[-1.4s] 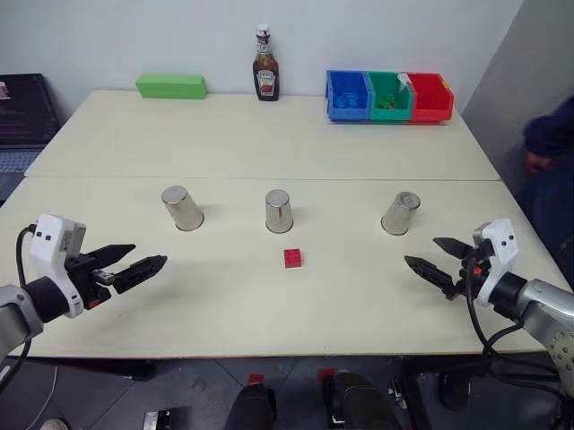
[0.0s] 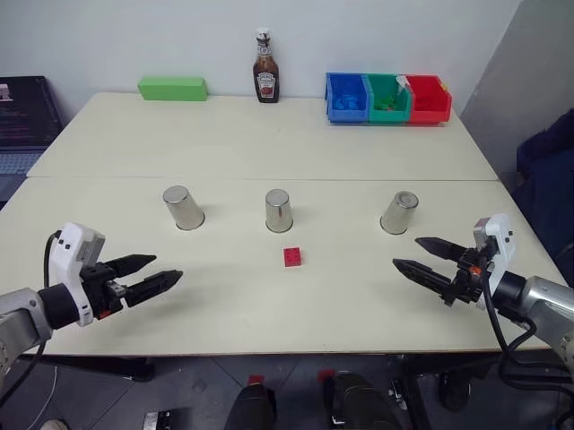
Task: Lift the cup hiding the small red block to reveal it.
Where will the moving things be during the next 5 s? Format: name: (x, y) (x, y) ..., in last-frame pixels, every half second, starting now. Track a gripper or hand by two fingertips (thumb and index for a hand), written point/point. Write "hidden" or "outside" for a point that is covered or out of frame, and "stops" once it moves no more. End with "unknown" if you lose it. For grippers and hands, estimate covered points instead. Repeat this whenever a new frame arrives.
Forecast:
steel cup: (279, 211) (278, 206) (286, 221) (292, 217) hidden (399, 217) (399, 217) (397, 215) (396, 215) (399, 213) (434, 220)
steel cup: (399, 213) (399, 213) (399, 213) (396, 213) (328, 211) (283, 209) stops
small red block: (292, 257) (292, 257) hidden hidden hidden hidden hidden hidden hidden hidden (391, 222)
left gripper: (156, 257)/(183, 273) (155, 253)/(181, 269) (153, 250)/(179, 266) (152, 247)/(179, 264) (152, 246)/(180, 262) (153, 247)/(180, 263) (210, 241)/(231, 269) (285, 232)/(301, 270) (296, 224)/(312, 262) (291, 222)/(309, 259) (297, 226)/(313, 263)
right gripper: (415, 239)/(393, 261) (416, 240)/(393, 261) (417, 240)/(394, 260) (418, 240)/(395, 260) (419, 238)/(396, 258) (420, 237)/(396, 257) (431, 227)/(402, 243) (419, 218)/(391, 230) (407, 209)/(380, 216) (412, 205)/(384, 211) (446, 213)/(417, 218)
hand on the left: outside (371, 191)/(346, 197) (301, 223)/(270, 228) (309, 219)/(277, 223) outside (422, 188)/(396, 192) outside outside outside outside outside
hand on the right: outside (491, 150)/(498, 159) (481, 155)/(488, 164) (417, 186)/(423, 197) (312, 200)/(316, 214) (339, 143)/(348, 160) outside outside outside outside outside

